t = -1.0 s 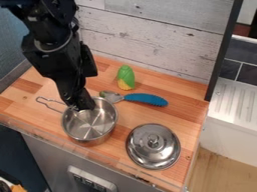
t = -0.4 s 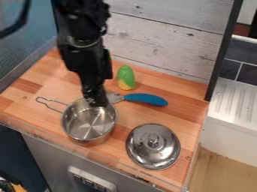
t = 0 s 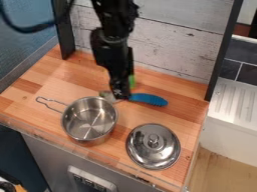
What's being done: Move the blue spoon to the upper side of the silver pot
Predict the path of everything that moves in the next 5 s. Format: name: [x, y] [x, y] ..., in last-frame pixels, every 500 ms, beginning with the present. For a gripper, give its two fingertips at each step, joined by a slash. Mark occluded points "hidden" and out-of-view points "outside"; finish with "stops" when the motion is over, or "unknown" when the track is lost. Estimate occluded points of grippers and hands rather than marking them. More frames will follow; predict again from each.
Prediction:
blue-handled spoon: [135, 98] [135, 98] [135, 99] [135, 99] [136, 101] [151, 94] [171, 90] [169, 84] [150, 83] [128, 77] [114, 72]
green and yellow toy corn: [126, 78] [126, 78] [126, 78] [126, 78] [126, 78] [126, 78] [126, 78] [123, 77] [110, 75] [93, 70] [86, 64]
black robot gripper: [120, 99]/[126, 95] [129, 102]/[134, 96] [138, 106]/[143, 98] [147, 109]/[151, 99] [149, 112]/[154, 106] [162, 104]/[169, 102] [179, 100]/[186, 98] [177, 93]/[184, 91] [159, 91]/[165, 89] [138, 86]/[144, 83] [125, 81]/[131, 78]

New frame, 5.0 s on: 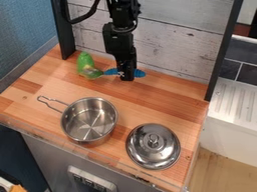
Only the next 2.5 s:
blue-handled spoon: [114, 72] [113, 72] [112, 72] [118, 83] [121, 87] [119, 87]
green and yellow toy corn: [86, 64] [84, 61] [83, 58] stops
black robot gripper: [125, 81]/[131, 78] [124, 80]/[130, 78] [123, 80]/[129, 77] [128, 92]/[133, 89] [131, 95]/[136, 91] [131, 97]/[137, 87]

